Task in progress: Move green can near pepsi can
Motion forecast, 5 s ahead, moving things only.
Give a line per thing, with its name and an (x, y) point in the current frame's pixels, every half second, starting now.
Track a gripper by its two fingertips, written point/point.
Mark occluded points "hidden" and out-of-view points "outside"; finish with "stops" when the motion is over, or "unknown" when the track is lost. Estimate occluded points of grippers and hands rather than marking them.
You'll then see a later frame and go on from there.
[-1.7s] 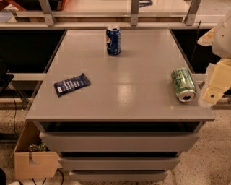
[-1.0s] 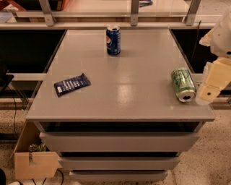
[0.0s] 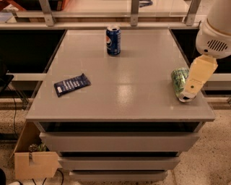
green can: (184, 85) (184, 85) (184, 85) (184, 85) (184, 85) (184, 85) (182, 84) (181, 82) (183, 74) (183, 69) (181, 64)
robot gripper: (187, 95)/(202, 46) (175, 95)/(203, 51) (165, 93)/(206, 58) (159, 91)/(211, 67) (156, 88)/(215, 74) (156, 91)/(209, 84) (163, 94)/(200, 90) (169, 95)/(194, 91) (173, 87)/(198, 84) (175, 83)/(199, 77) (174, 79)/(195, 72)

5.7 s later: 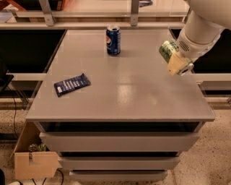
green can: (176, 57) (158, 50) (151, 48) (149, 46) (144, 43) (139, 40) (138, 42) (137, 45) (136, 47) stops
robot gripper: (171, 74)/(188, 64) (158, 67)/(170, 56) (152, 64)/(163, 53) (151, 62)/(160, 51) (148, 58)/(155, 47) (146, 54)/(150, 44) (145, 54)/(148, 44) (144, 56)/(147, 46) (143, 59)/(145, 48) stops

